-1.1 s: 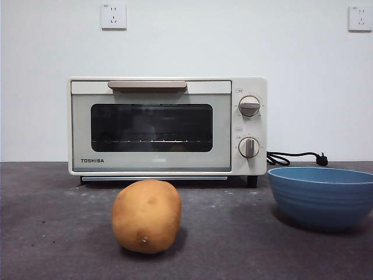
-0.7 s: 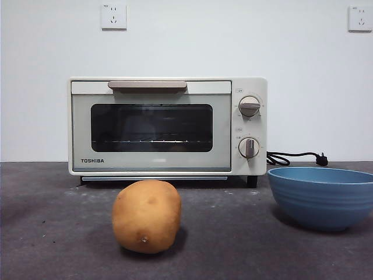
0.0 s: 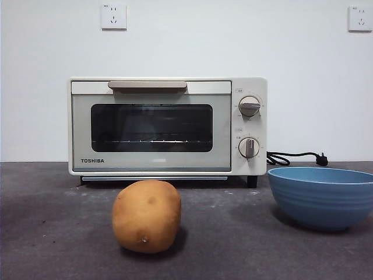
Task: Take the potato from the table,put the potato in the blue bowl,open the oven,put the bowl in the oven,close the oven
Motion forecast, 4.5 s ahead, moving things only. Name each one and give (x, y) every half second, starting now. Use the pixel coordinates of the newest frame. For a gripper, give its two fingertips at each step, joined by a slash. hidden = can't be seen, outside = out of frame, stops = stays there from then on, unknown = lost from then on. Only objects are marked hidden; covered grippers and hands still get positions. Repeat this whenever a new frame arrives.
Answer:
potato: (146, 216) (146, 216) (146, 216) (146, 216) (146, 216) (145, 216) (143, 216) (202, 132) (314, 110) (318, 173)
black robot gripper: outside outside outside (289, 0)/(329, 33) (174, 50)/(237, 97) (123, 134)/(195, 163) (112, 202)/(181, 210) (172, 138)/(232, 140) (289, 119)/(341, 114) (293, 183)/(342, 178)

